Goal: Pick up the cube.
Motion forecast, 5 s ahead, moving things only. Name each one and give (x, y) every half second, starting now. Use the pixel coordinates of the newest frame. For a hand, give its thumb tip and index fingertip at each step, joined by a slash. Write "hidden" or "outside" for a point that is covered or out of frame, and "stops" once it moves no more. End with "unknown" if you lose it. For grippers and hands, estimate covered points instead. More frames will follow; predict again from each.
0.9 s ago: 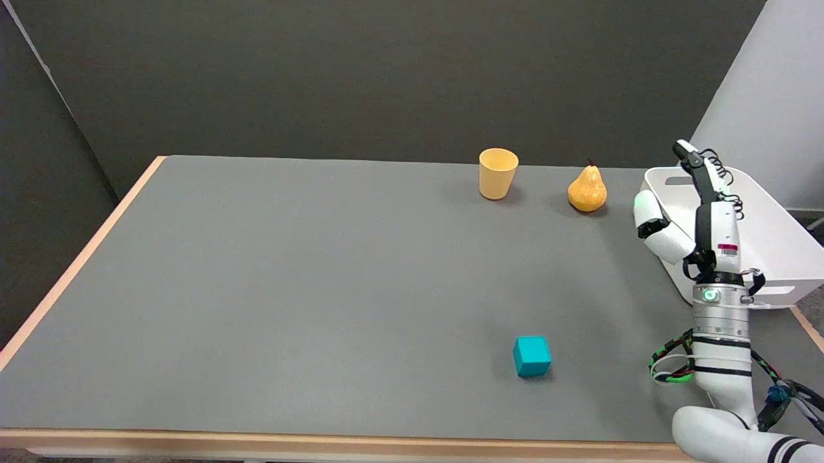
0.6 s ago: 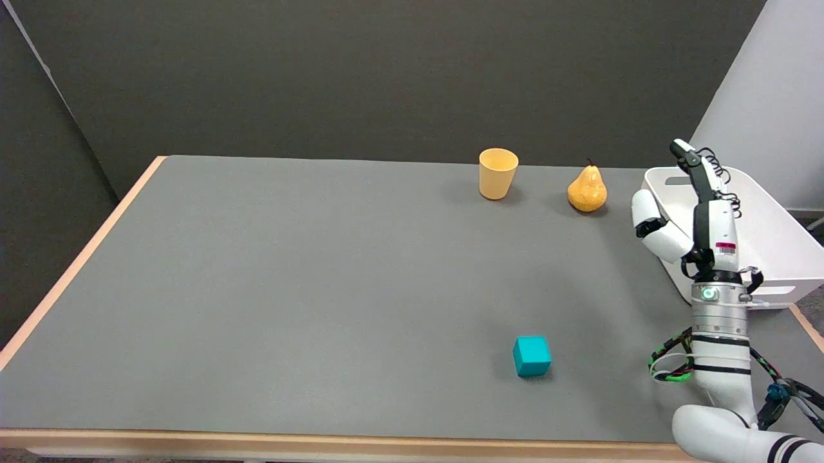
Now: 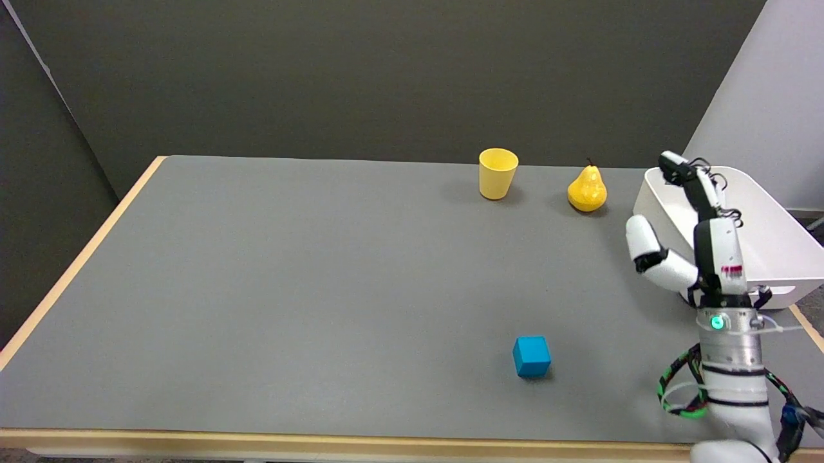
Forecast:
white five-fingered robot hand: (636, 217)/(664, 157) (583, 293)/(591, 225) (539, 363)/(537, 288) (518, 392)/(512, 308) (517, 380)/(510, 303) (525, 367)/(517, 300) (527, 369)/(521, 303) (530, 373)/(523, 310) (528, 374)/(521, 311) (526, 369)/(521, 311) (523, 364)/(521, 311)

